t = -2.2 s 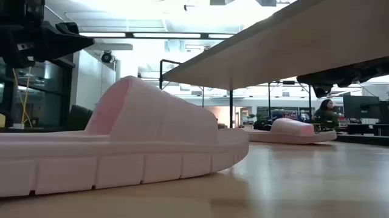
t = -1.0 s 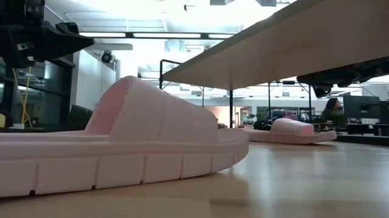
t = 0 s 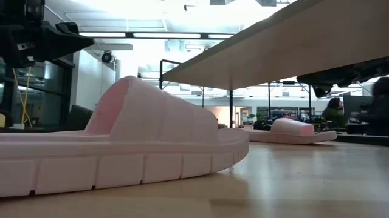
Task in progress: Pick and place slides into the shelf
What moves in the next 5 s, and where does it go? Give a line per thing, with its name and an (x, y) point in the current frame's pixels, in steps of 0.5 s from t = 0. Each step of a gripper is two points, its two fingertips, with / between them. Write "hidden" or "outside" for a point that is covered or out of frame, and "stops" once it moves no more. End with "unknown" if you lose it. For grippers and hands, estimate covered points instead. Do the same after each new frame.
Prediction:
left gripper: (94, 42)/(94, 40) (94, 42)/(94, 40) (94, 42)/(94, 40) (94, 42)/(94, 40) (94, 42)/(94, 40) (94, 42)/(94, 40) (94, 40)/(93, 37) (94, 38)/(93, 35) (95, 36)/(94, 33) (94, 26)/(94, 23) (95, 17)/(94, 14)
right gripper: (297, 78)/(298, 80) (297, 78)/(298, 80) (297, 78)/(298, 80) (296, 78)/(297, 80) (295, 77)/(297, 79) (294, 77)/(296, 79) (292, 79)/(294, 81) (290, 81)/(292, 83) (289, 68)/(291, 70) outside outside

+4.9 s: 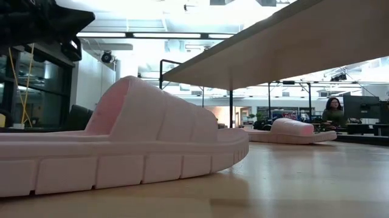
left gripper: (94, 17)/(94, 14) (94, 13)/(93, 10) (93, 4)/(92, 3) outside outside outside (146, 0)/(149, 0) outside outside (139, 12)/(142, 8) (127, 29)/(131, 25)
right gripper: outside outside outside outside (256, 0)/(258, 3) (255, 11)/(259, 17) (257, 20)/(260, 26) (258, 19)/(262, 23) (260, 15)/(263, 18) (262, 11)/(267, 16) (265, 12)/(270, 17)

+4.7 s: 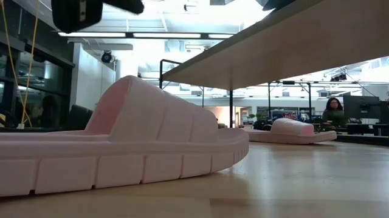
pink slide sandal: (119, 143) (119, 143) (119, 143) (119, 143) (119, 143) (119, 143) (124, 142) (130, 141) (123, 131) (115, 70) (129, 38)
left gripper: (139, 12)/(142, 8) (120, 40)/(124, 36) (97, 63)/(102, 59) (80, 66)/(101, 57) (83, 76)/(126, 59) (102, 94)/(138, 74) (133, 105)/(159, 83) (153, 114)/(168, 94) (147, 94)/(157, 83) (144, 44)/(153, 34) outside
right gripper: (263, 10)/(269, 15) (266, 14)/(271, 18) (270, 17)/(274, 21) (273, 17)/(276, 21) stops

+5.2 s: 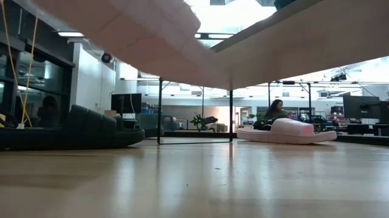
pink slide sandal: (134, 25) (146, 2) hidden (191, 0) (207, 4) (213, 22) (210, 36) (208, 44) (206, 47) (200, 51) (200, 56)
left gripper: outside outside outside outside (244, 0)/(246, 0) (234, 18)/(236, 15) (226, 34)/(228, 29) (222, 42)/(224, 38) (219, 46)/(222, 41) (213, 50)/(217, 42) (212, 53)/(219, 42)
right gripper: (274, 15)/(277, 19) outside outside outside (276, 4)/(280, 11) (275, 7)/(279, 14) (274, 10)/(279, 17) (273, 12)/(278, 19) (272, 15)/(277, 21) stops

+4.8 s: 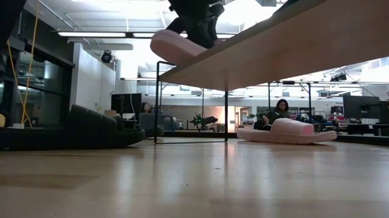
pink slide sandal: (199, 53) (201, 61) (206, 64) stops
left gripper: (211, 53)/(218, 41) (212, 54)/(221, 43) (220, 24)/(225, 19) outside outside outside outside outside outside outside outside
right gripper: (272, 16)/(277, 22) (272, 16)/(277, 22) (272, 15)/(277, 22) outside outside outside (301, 61)/(308, 68) (300, 68)/(306, 76) (301, 82)/(307, 88) (298, 98)/(308, 104) (297, 108)/(308, 114)

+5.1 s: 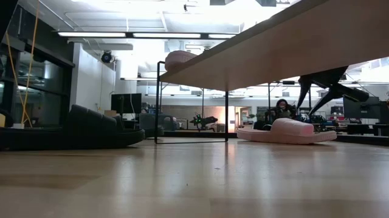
pink slide sandal: (287, 133) (287, 133) (287, 133) (287, 133) (286, 133) (283, 133) (279, 133) (276, 131) (272, 129) (272, 126) (268, 114)
right gripper: (297, 109)/(308, 115) (296, 109)/(308, 115) (305, 113)/(318, 122) (304, 118)/(316, 126) (296, 121)/(307, 129) (291, 123)/(300, 131) (288, 123)/(295, 130) (286, 119)/(290, 124) (283, 115)/(284, 118) (282, 110)/(283, 113) (275, 97)/(276, 100)

